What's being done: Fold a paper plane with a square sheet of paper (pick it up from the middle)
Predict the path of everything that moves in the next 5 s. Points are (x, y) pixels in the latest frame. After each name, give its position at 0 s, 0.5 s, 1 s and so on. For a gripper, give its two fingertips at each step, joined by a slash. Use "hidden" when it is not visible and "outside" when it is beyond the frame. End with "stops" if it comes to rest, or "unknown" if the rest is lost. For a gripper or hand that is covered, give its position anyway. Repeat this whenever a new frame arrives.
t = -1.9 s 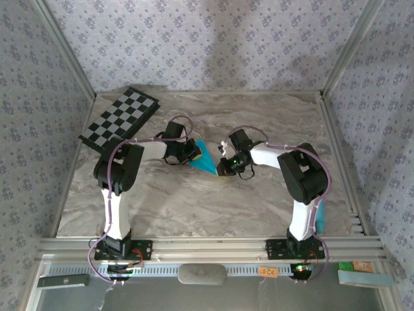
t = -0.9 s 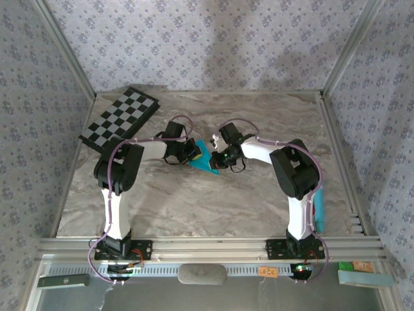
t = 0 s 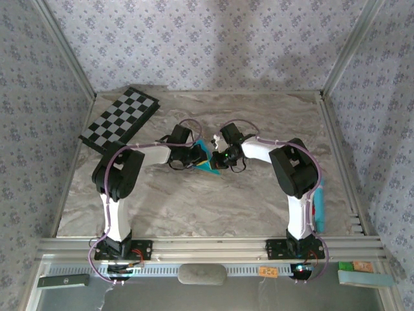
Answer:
blue folded paper: (202, 157) (202, 157) (201, 156) (202, 158) (203, 158) (203, 158) (203, 156) (202, 141) (203, 134) (202, 132) (197, 134)
robot's left gripper: (206, 161)/(207, 160) (203, 159)/(203, 159) (190, 149)/(190, 149) (177, 139)/(177, 139) (168, 143)/(175, 138) (163, 157)/(175, 147) (167, 157)/(179, 146) (189, 146)/(197, 137) (203, 138)/(206, 134) (204, 134)/(206, 132) (199, 136)/(199, 136)
robot's right gripper: (212, 168)/(212, 168) (213, 168)/(213, 168) (212, 168)/(213, 168) (213, 169)/(213, 169) (214, 157)/(218, 157) (210, 155)/(215, 155) (209, 153)/(209, 153) (209, 138)/(209, 138) (209, 132)/(209, 132) (209, 130)/(210, 131) (221, 129)/(226, 132)

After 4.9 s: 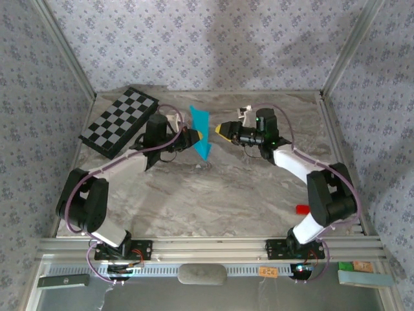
blue folded paper: (201, 133) (183, 139) (171, 144) (180, 150) (187, 153) (189, 151) (190, 152) (202, 156) (210, 160) (211, 159) (212, 156)
robot's left gripper: (201, 136)/(202, 136) (185, 138)/(185, 138) (179, 151)/(179, 151) (183, 155)/(186, 157) (200, 160)/(208, 160) (181, 157)/(185, 156) (181, 159)/(182, 158) (202, 164)/(202, 164) (202, 165)/(205, 165) (203, 169)/(205, 169) (203, 165)/(205, 164)
robot's right gripper: (216, 129)/(219, 132) (236, 137)/(246, 139) (241, 139)/(251, 142) (241, 141)/(250, 144) (241, 141)/(251, 144) (239, 141)/(249, 145) (233, 147)/(243, 151) (218, 154)/(224, 156) (212, 155)/(217, 157) (214, 155)/(219, 158) (217, 155)/(222, 158)

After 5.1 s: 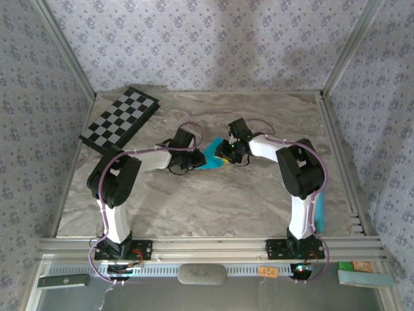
robot's left gripper: (202, 164)/(204, 163) (201, 160)/(204, 158) (200, 158)/(202, 157) (204, 163)/(205, 162) (204, 163)/(205, 162) (204, 163)/(205, 162) (203, 163)/(205, 162) (192, 155)/(204, 153) (200, 162)/(212, 170) (207, 167)/(214, 174) (210, 167)/(215, 172)
robot's right gripper: (217, 156)/(222, 158) (217, 156)/(222, 159) (217, 156)/(222, 159) (226, 159)/(233, 165) (223, 162)/(228, 168) (219, 161)/(223, 165) (219, 160)/(220, 160) stops

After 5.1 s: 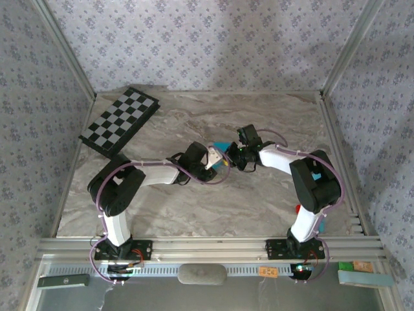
robot's left gripper: (211, 167)/(215, 172) (212, 171)/(214, 173) (214, 171)/(214, 172) (212, 171)/(213, 171) (212, 172)/(213, 173) (213, 173)/(214, 174) (209, 169)/(211, 173) (208, 172)/(210, 175) (208, 175)/(210, 177) (209, 176)/(210, 177) (211, 177)/(212, 178)
robot's right gripper: (222, 160)/(223, 160) (222, 158)/(227, 164) (225, 156)/(232, 164) (229, 151)/(236, 159) (224, 158)/(232, 167) (222, 160)/(228, 167) (224, 163)/(224, 163) (224, 163)/(224, 164) (223, 162)/(227, 167) (226, 154)/(234, 163) (231, 155)/(238, 163)

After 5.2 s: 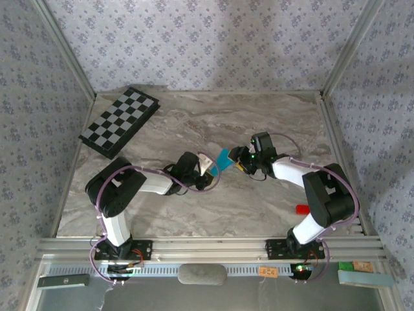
robot's right gripper: (229, 157)/(237, 164) (221, 159)/(227, 164) (217, 163)/(222, 167) (216, 164)/(221, 168) stops

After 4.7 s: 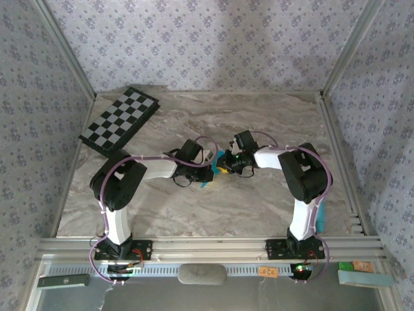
robot's left gripper: (212, 179)/(212, 179) (210, 181)/(210, 181) (205, 186)/(205, 186) (195, 194)/(195, 194) (208, 181)/(208, 181) (208, 180)/(208, 180) (208, 180)/(208, 180) (207, 181)/(207, 181) (207, 181)/(207, 181) (208, 175)/(209, 175) (169, 151)/(183, 147)
robot's right gripper: (217, 167)/(219, 168) (217, 167)/(219, 169) (217, 168)/(219, 169) (216, 168)/(218, 169) (215, 169)/(217, 170) (217, 168)/(219, 169) (215, 170)/(216, 170) (217, 169)/(218, 169) (230, 157)/(231, 158) (242, 147)/(244, 148) (226, 158)/(235, 160)

